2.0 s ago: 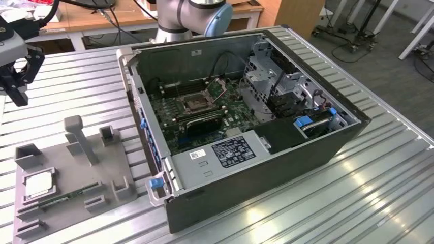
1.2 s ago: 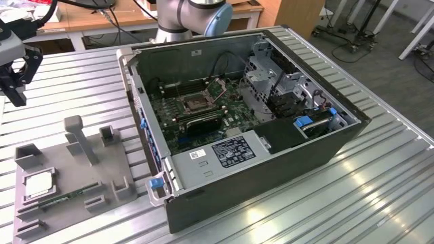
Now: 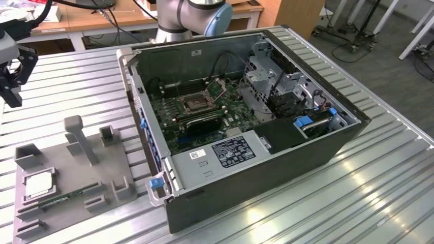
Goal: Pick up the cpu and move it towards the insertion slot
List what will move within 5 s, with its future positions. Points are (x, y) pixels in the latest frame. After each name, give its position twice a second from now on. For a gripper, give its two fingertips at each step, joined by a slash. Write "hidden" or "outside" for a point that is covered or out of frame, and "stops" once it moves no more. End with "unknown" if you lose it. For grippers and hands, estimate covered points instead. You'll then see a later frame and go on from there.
gripper: (65, 140)/(65, 140) (64, 140)/(63, 140) (62, 141)/(61, 141) (60, 141)/(60, 141) (58, 142)/(57, 142) (54, 143)/(54, 143) (52, 143)/(51, 143) stops

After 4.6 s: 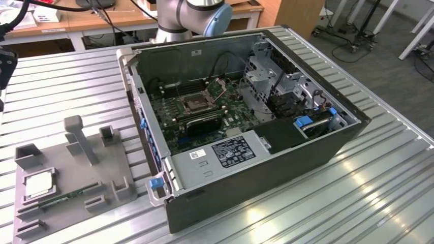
gripper: (50, 145)/(50, 145) (50, 147)/(50, 147) (51, 148)/(50, 149) (51, 150)/(50, 151) (51, 152)/(50, 153) (51, 154)/(51, 154) (51, 154)/(51, 154) (51, 155)/(51, 155) stops

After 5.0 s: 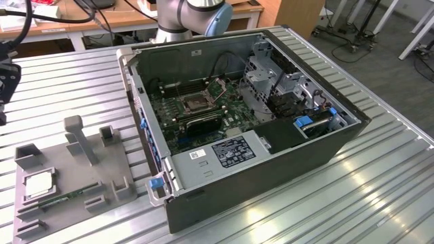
gripper: (53, 157)/(53, 157) (54, 158)/(53, 158) (54, 159)/(54, 159) (54, 159)/(54, 159) (55, 159)/(54, 160) (55, 160)/(55, 161) (56, 161)/(55, 161) (56, 161)/(56, 161) (56, 161)/(56, 161) (57, 162)/(57, 162) (58, 164)/(58, 164)

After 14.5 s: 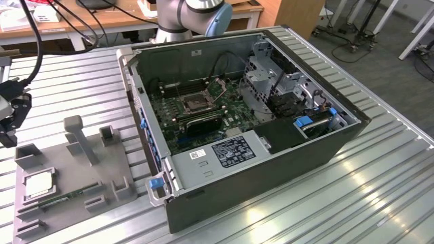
gripper: (58, 175)/(58, 175) (57, 176)/(56, 176) (56, 177)/(56, 177) (57, 179)/(57, 179) (59, 181)/(58, 181) (60, 183)/(59, 183) (61, 184)/(60, 184) stops

